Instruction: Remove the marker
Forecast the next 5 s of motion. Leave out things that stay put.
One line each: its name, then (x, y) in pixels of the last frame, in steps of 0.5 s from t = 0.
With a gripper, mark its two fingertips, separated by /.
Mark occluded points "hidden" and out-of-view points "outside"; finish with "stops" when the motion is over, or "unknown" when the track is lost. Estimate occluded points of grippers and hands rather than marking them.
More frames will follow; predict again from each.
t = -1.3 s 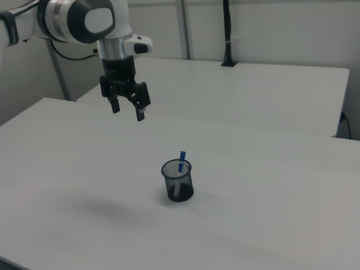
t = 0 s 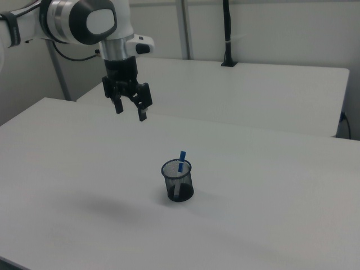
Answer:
blue and white marker: (179, 175) (179, 175) (179, 175) (179, 175) (179, 175) (181, 165) (177, 152) (155, 129) (128, 148) (99, 176) (98, 189)
gripper: (144, 119)/(123, 113) (168, 121)/(147, 114) (192, 141)/(172, 136) (193, 153)/(176, 150) (190, 157)/(176, 155) (186, 157)/(182, 156) (189, 130)/(184, 129) (169, 104)/(164, 104) (122, 121)/(118, 121) (109, 159)/(105, 159) (111, 174)/(106, 173)

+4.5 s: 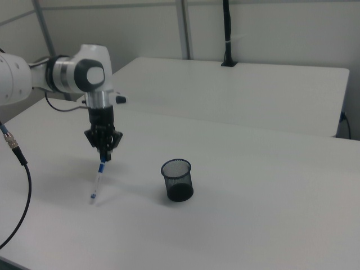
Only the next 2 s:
blue and white marker: (99, 176) (98, 189) (93, 192) (94, 194) (100, 195)
gripper: (109, 159)/(105, 159) (111, 174)/(106, 173) (116, 178)/(105, 176) (134, 143)/(114, 138) (146, 115)/(124, 108)

